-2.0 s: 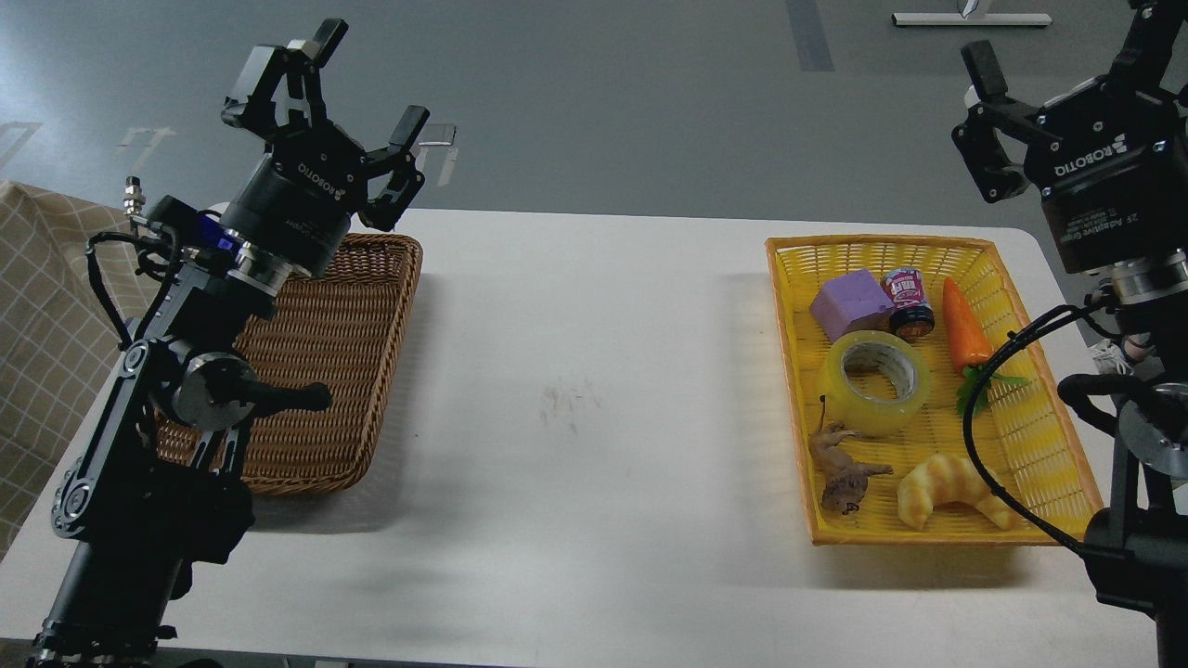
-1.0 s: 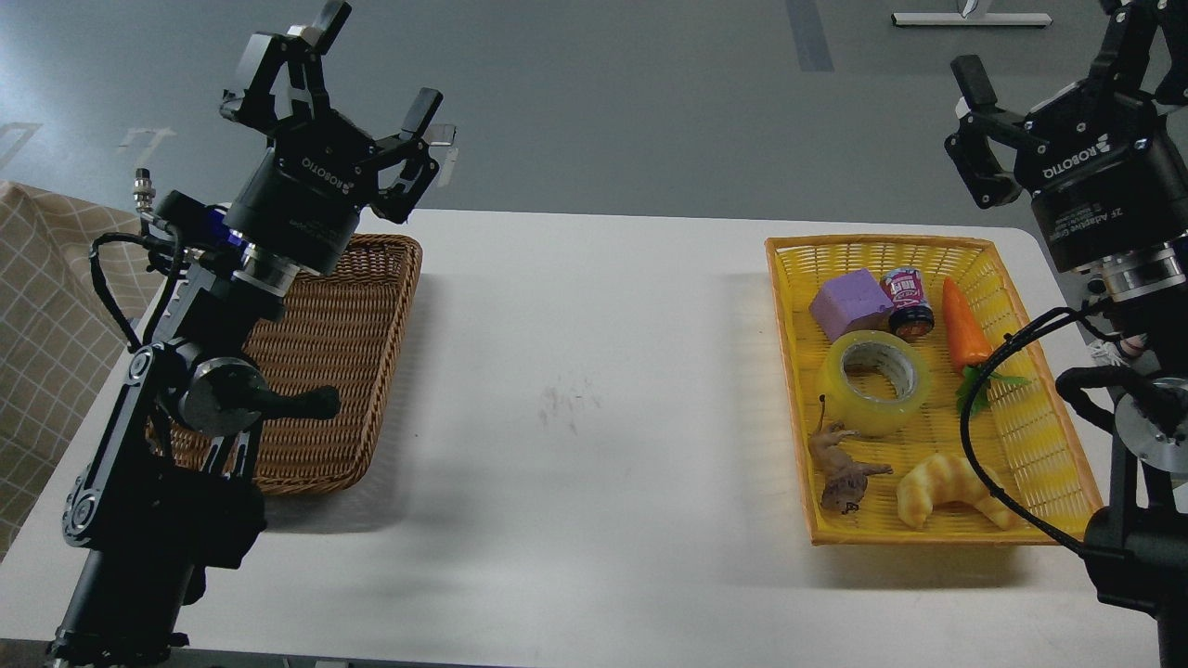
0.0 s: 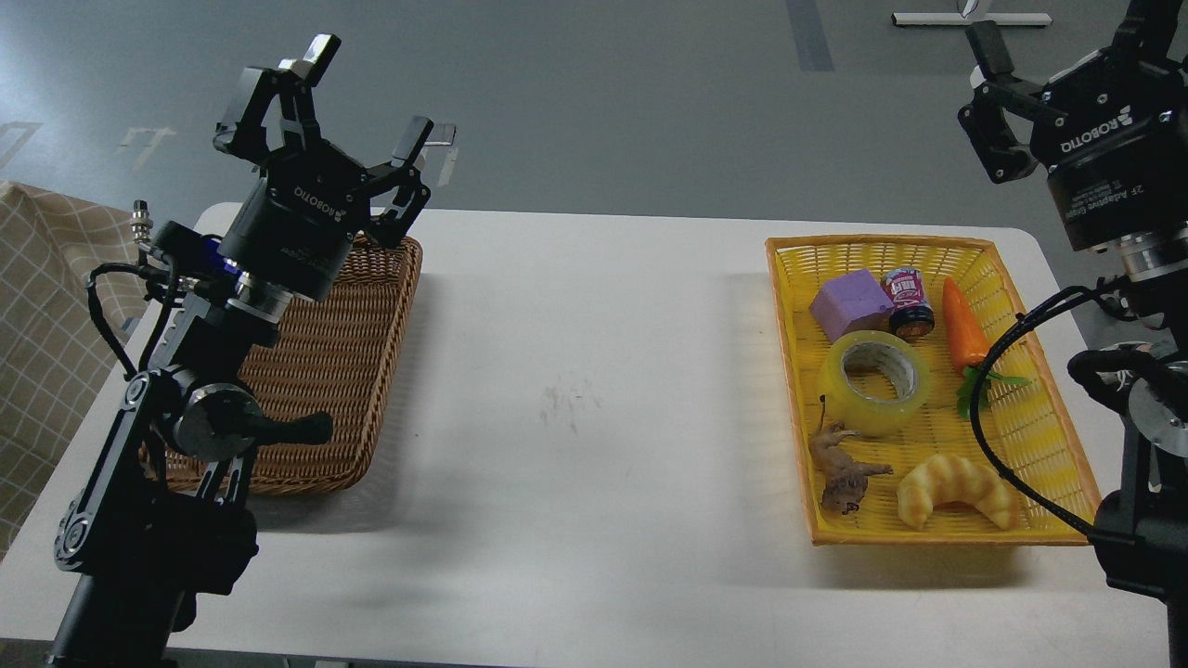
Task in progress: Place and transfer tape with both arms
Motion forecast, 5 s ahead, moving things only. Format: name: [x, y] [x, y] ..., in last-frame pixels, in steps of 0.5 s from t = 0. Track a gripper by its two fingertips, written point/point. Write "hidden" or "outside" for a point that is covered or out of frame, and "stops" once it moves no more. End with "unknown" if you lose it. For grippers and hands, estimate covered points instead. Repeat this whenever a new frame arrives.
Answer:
robot's left gripper: [329, 39]/[417, 115] [316, 21]/[410, 97] outside/[403, 76] outside/[404, 74] outside/[417, 75] outside/[418, 79] outside/[406, 76] outside/[383, 71] [286, 3]/[384, 82] [287, 3]/[384, 82] [287, 18]/[383, 96]
robot's right gripper: outside/[988, 15] outside/[980, 34] outside/[974, 43] outside/[952, 53] outside/[970, 40] outside/[1008, 60] [1068, 92]/[1104, 139] outside [1139, 29]/[1172, 81] [986, 232]/[1067, 241] [968, 302]/[1043, 316]

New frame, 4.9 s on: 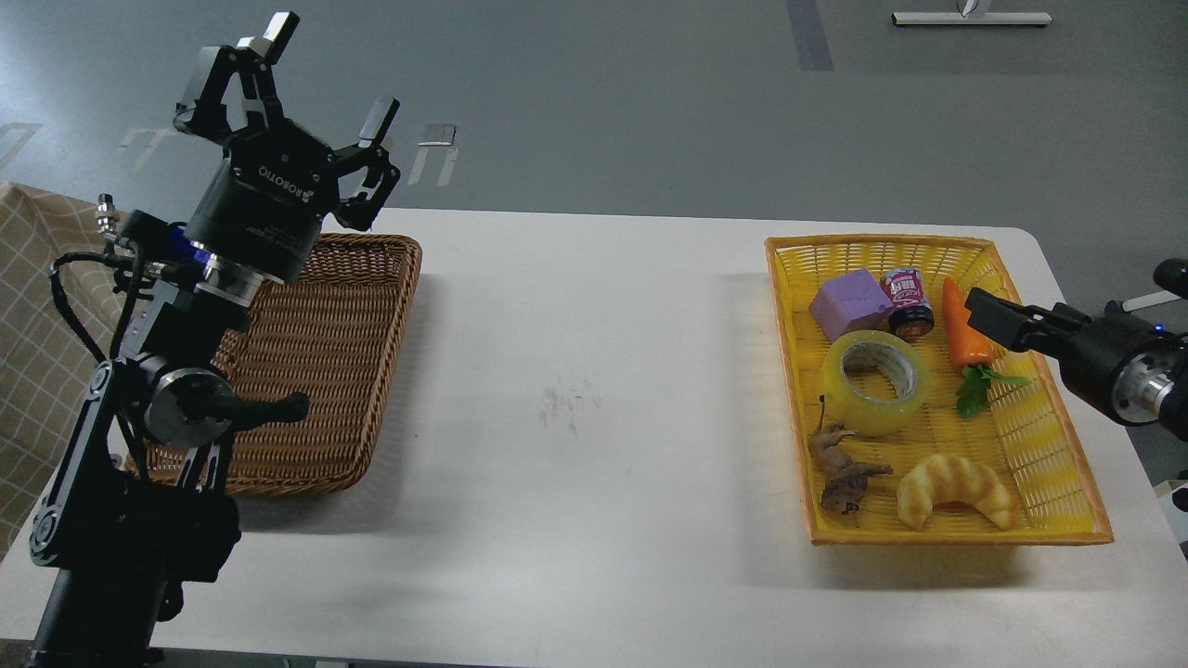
yellow tape roll: [874, 382] [874, 382] [874, 382] [874, 382] [874, 382] [877, 382] [879, 382] [899, 274] [720, 196] [652, 291] [651, 342]
robot's left gripper: [287, 17]/[383, 95] [282, 11]/[379, 90] [280, 16]/[377, 95] [279, 18]/[375, 97] [278, 17]/[374, 96] [276, 15]/[373, 95] [269, 14]/[367, 93] [267, 15]/[365, 94] [265, 9]/[363, 89] [241, 6]/[342, 86] [241, 8]/[341, 87]
robot's right gripper: [969, 295]/[1043, 310] [949, 328]/[1024, 333] [912, 344]/[983, 346] [903, 359]/[967, 362] [897, 376]/[957, 379] [894, 375]/[941, 378] [912, 376]/[912, 376] [943, 298]/[943, 298] [759, 146]/[759, 146] [677, 294]/[677, 294] [678, 323]/[678, 323]

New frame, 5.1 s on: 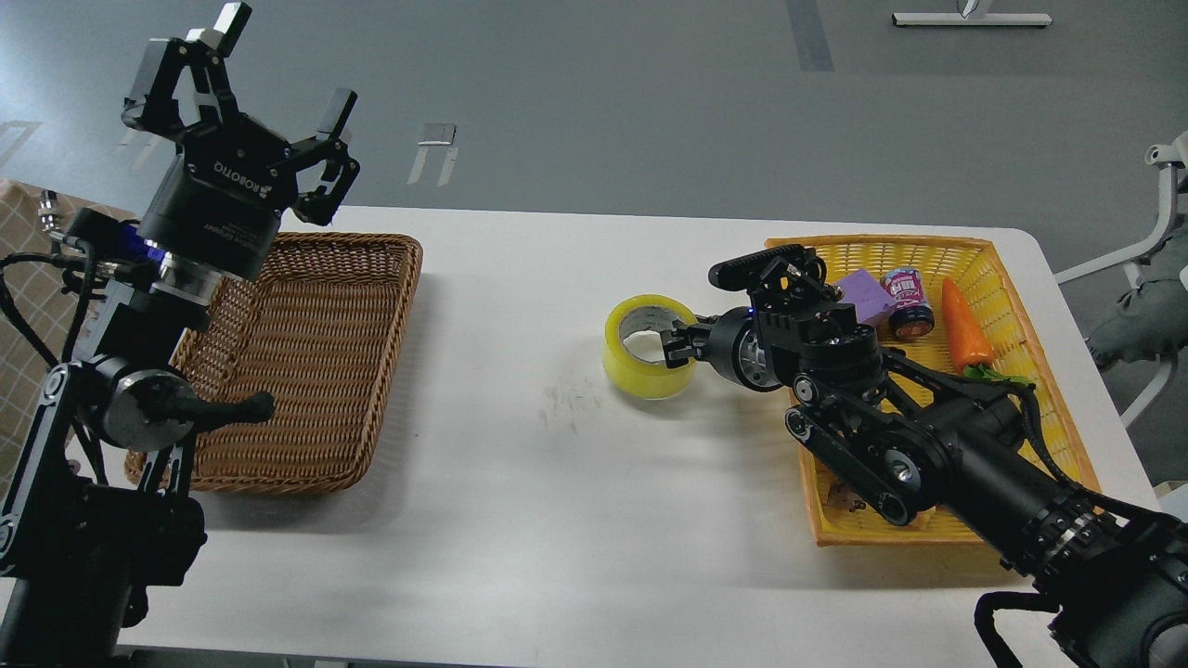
robot's left gripper: [238, 7]/[339, 86] [229, 6]/[331, 85] [219, 8]/[323, 86] [218, 9]/[322, 87] [185, 9]/[292, 85] [175, 16]/[283, 90] [220, 25]/[322, 98] [467, 104]/[444, 151] [539, 290]/[478, 273] [611, 297]/[554, 259] [687, 303]/[633, 254]
robot's right gripper: [680, 329]/[680, 329] [680, 328]/[680, 328] [684, 342]/[688, 341] [668, 325]/[732, 319] [678, 197]/[745, 209] [817, 48]/[801, 131] [942, 13]/[873, 103] outside/[851, 86] outside/[892, 33] outside/[892, 47] outside/[890, 71]

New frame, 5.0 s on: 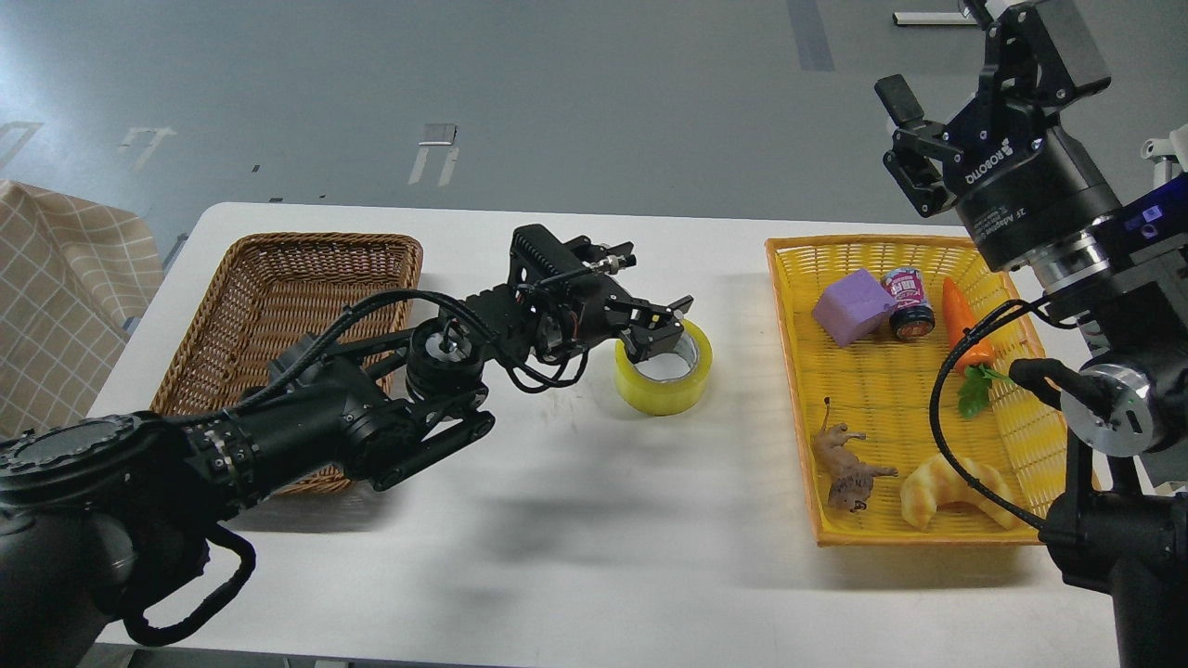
yellow tape roll: [663, 364] [663, 364] [663, 364] [663, 364] [663, 364] [663, 364] [663, 364] [664, 365] [665, 376] [672, 349] [533, 248]
robot's left gripper: [690, 304]/[635, 255] [684, 321]/[627, 286] [675, 345]/[621, 310] [685, 340]/[632, 306] [673, 337]/[624, 307] [662, 344]/[615, 316] [660, 344]/[616, 318] [663, 349]/[622, 323] [643, 350]/[643, 350] [655, 312]/[655, 312] [544, 218]/[544, 218]
robot's right gripper: outside/[890, 73] [971, 5]/[894, 98] [961, 32]/[888, 121] [959, 44]/[887, 132] [957, 57]/[887, 143] [954, 76]/[887, 161] [957, 79]/[889, 163] [964, 86]/[896, 169] stops

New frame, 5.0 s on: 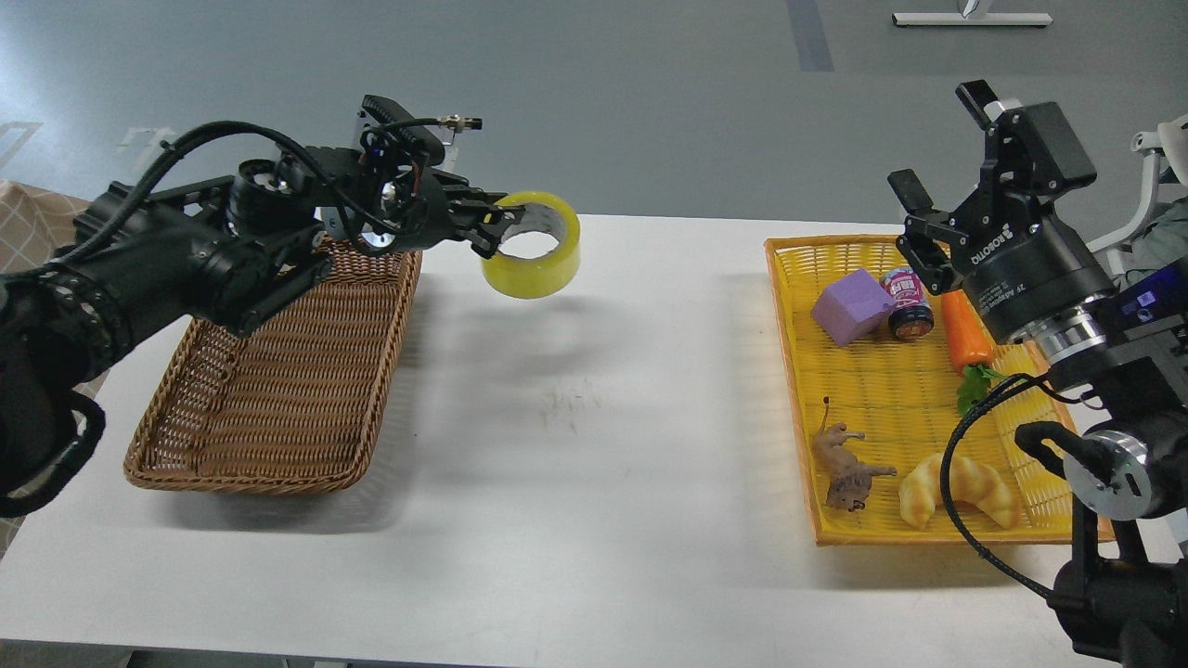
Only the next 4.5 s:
yellow tape roll: [529, 245] [368, 199] [233, 217] [276, 272] [273, 317] [284, 335] [286, 345] stops
robot's left gripper: [538, 217]/[538, 217] [329, 162]/[329, 162] [202, 185]/[202, 185] [248, 242]/[248, 242] [251, 288]/[251, 288] [275, 311]/[239, 299] [280, 273]/[220, 269] [384, 92]/[365, 144] [416, 30]/[417, 98] outside/[482, 83]
robot's right gripper: [972, 84]/[903, 166] [965, 81]/[897, 165] [963, 86]/[896, 169] [960, 91]/[894, 173] [961, 91]/[895, 173] [961, 93]/[895, 175] [962, 93]/[896, 174] [963, 85]/[895, 168] [961, 77]/[893, 161] [941, 78]/[878, 162]

